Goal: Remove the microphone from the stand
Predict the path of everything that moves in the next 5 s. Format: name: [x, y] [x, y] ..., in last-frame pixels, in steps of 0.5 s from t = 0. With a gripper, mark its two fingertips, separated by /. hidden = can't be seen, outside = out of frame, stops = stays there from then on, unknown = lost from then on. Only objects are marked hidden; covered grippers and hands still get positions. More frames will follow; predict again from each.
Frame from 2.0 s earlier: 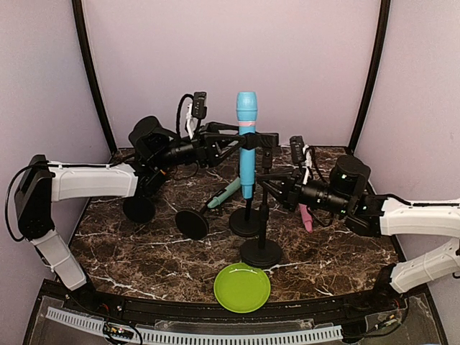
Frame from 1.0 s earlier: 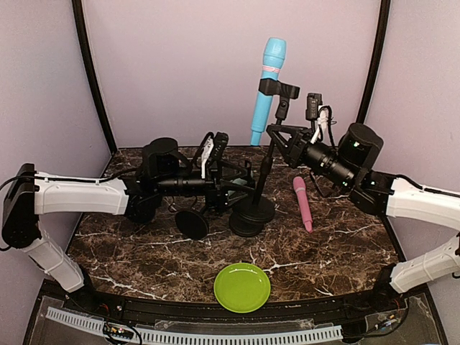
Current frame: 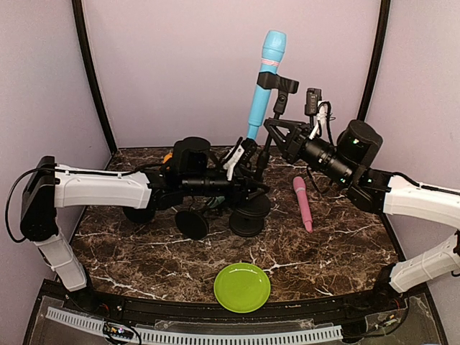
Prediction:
blue microphone: [266, 82] [267, 83] [257, 78] [254, 76] [253, 76] [263, 76] [269, 78] [273, 78] [275, 77] [279, 77] [281, 74]
black microphone stand: [264, 155] [264, 155] [262, 147] [260, 146] [260, 146] [264, 146] [268, 146] [270, 146] [270, 146] [271, 152] [272, 152]
left gripper: [270, 188]/[260, 180] [269, 188]/[261, 181] [270, 181]/[262, 175] [270, 179]/[262, 174] [268, 178]/[261, 173] [269, 176]/[263, 171] [272, 176]/[266, 172] [273, 177]/[267, 172] [271, 179]/[267, 174] [271, 189]/[263, 182] [272, 190]/[265, 183]
right gripper: [264, 123]/[270, 121] [265, 124]/[271, 121] [267, 126]/[286, 122] [257, 144]/[267, 141] [253, 147]/[260, 144] [258, 146]/[264, 143] [262, 146]/[268, 143] [264, 146]/[270, 143] [265, 146]/[271, 144] [266, 155]/[273, 149] [269, 155]/[275, 149]

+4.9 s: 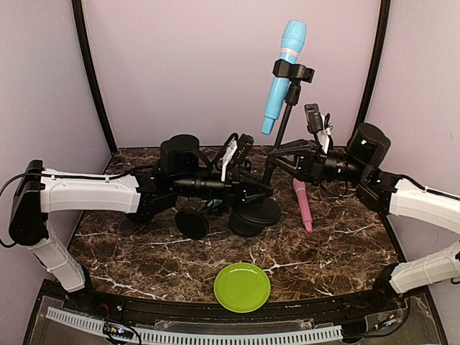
blue microphone: [282, 74] [270, 73] [269, 75] [279, 81] [288, 86] [291, 89] [276, 96] [260, 88] [254, 111] [253, 111] [267, 122]
black microphone stand: [272, 153] [265, 147] [262, 147] [263, 154] [263, 160] [262, 164] [253, 164] [245, 155] [241, 164] [241, 164] [248, 173]
left gripper: [273, 191]/[265, 184] [267, 181]/[260, 176] [264, 180]/[257, 175] [264, 187]/[258, 181] [264, 194]/[258, 187] [262, 197]/[257, 189] [255, 192]/[250, 185] [250, 180]/[245, 175] [247, 177]/[243, 172] [247, 177]/[243, 172] [251, 190]/[247, 183]
right gripper: [268, 155]/[275, 149] [276, 153]/[280, 147] [277, 154]/[280, 147] [270, 156]/[275, 148] [263, 158]/[270, 150] [260, 159]/[267, 150] [269, 150]/[271, 143] [283, 139]/[286, 135] [250, 145]/[255, 141] [238, 151]/[244, 148] [263, 152]/[265, 147]

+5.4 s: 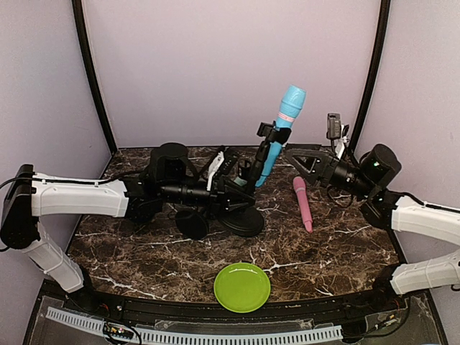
blue microphone: [280, 133] [293, 131] [295, 133] [300, 133] [295, 127] [296, 133] [303, 138] [307, 145] [312, 159] [314, 178] [313, 188]
black microphone stand: [254, 182] [261, 186] [262, 186] [263, 184] [262, 184] [263, 187] [266, 188] [268, 189] [277, 196] [282, 209] [283, 216]
left gripper: [255, 201]/[251, 193] [262, 205]/[257, 197] [263, 204]/[258, 197] [263, 201]/[258, 194] [264, 201]/[259, 194] [264, 205]/[259, 197] [264, 207]/[259, 200] [267, 208]/[262, 200] [277, 212]/[271, 204] [281, 222]/[276, 215] [283, 228]/[278, 221]
right gripper: [286, 152]/[286, 146] [295, 152]/[298, 139] [293, 148]/[300, 135] [294, 145]/[303, 133] [292, 149]/[296, 139] [289, 149]/[298, 139] [298, 146]/[308, 134] [299, 146]/[310, 136] [301, 159]/[312, 152] [302, 178]/[312, 173] [301, 187]/[311, 183]

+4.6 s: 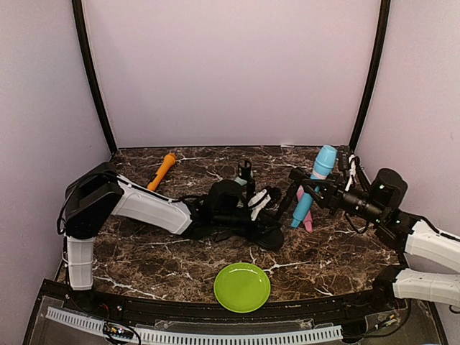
blue microphone: [314, 184] [312, 190] [308, 188] [306, 190] [304, 191] [305, 189] [305, 189] [305, 189] [304, 189] [302, 188] [300, 186]
black microphone stand: [282, 213] [283, 217] [284, 217] [285, 218] [283, 221] [283, 221] [283, 221] [283, 221] [283, 221] stops
left gripper: [282, 226]/[277, 219] [284, 229]/[278, 222] [283, 228]/[278, 221] [279, 230]/[275, 219] [275, 230]/[267, 207] [278, 224]/[267, 200] [278, 219]/[266, 195] [275, 211]/[260, 190] [272, 207]/[256, 187] [271, 206]/[257, 184] [272, 206]/[262, 182]
right gripper: [302, 183]/[312, 179] [300, 189]/[311, 185] [296, 189]/[307, 184] [294, 193]/[306, 187] [291, 198]/[308, 187] [295, 196]/[313, 184] [303, 176]/[317, 169] [289, 165]/[308, 161] [294, 170]/[311, 166] stops

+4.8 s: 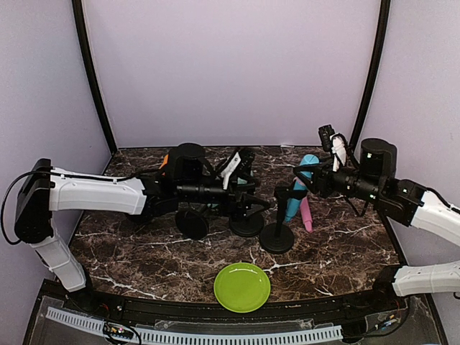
blue microphone: [300, 186] [298, 185] [299, 185] [301, 185] [302, 183] [308, 180] [320, 177] [336, 184] [341, 196] [328, 207] [318, 209]
left gripper: [270, 206]/[260, 183] [274, 206]/[264, 181] [279, 204]/[271, 183] [285, 201]/[278, 185] [288, 200]/[282, 187] [289, 201]/[282, 188] [289, 198]/[278, 187] [236, 163]/[225, 160] [164, 139]/[158, 136] [141, 142]/[135, 140] [143, 146]/[137, 144]
right gripper: [293, 170]/[309, 165] [291, 170]/[307, 164] [292, 169]/[308, 164] [294, 168]/[309, 163] [295, 167]/[311, 162] [302, 164]/[318, 160] [314, 160]/[331, 158] [331, 165]/[345, 164] [335, 174]/[350, 173] [321, 184]/[337, 185] [311, 187]/[327, 189]

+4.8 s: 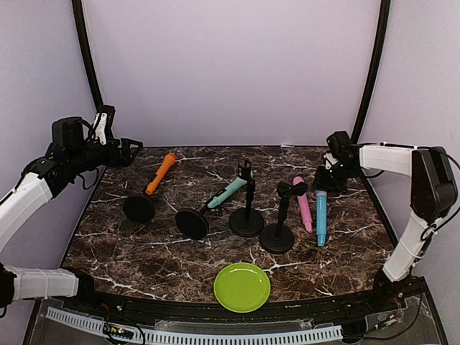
blue microphone: [321, 210] [313, 209] [306, 208] [299, 207] stops
pink microphone: [303, 203] [297, 203] [292, 204] [287, 204] stops
mint green microphone: [231, 188] [231, 188] [231, 188] [231, 188] [231, 188] [231, 188] [231, 188] [231, 188] [228, 184] [223, 180] [223, 182]
black microphone stand: [200, 216] [200, 216] [200, 216] [200, 216] [200, 216] [200, 216] [200, 216] [200, 216] [198, 214] [196, 212] [192, 209]
left gripper: [143, 145]/[137, 144] [144, 146]/[137, 145] [144, 147]/[138, 145] [148, 151]/[142, 149] [171, 170]/[166, 166] [198, 191]/[195, 183] [216, 212]/[222, 200] [216, 212]/[225, 199] [211, 208]/[218, 199] [208, 204]/[214, 197] [205, 188]/[213, 176]
right gripper: [313, 188]/[330, 189] [308, 186]/[323, 188] [302, 183]/[316, 188] [298, 179]/[311, 184] [304, 167]/[312, 165] [312, 162]/[319, 156] [315, 164]/[323, 158] stops

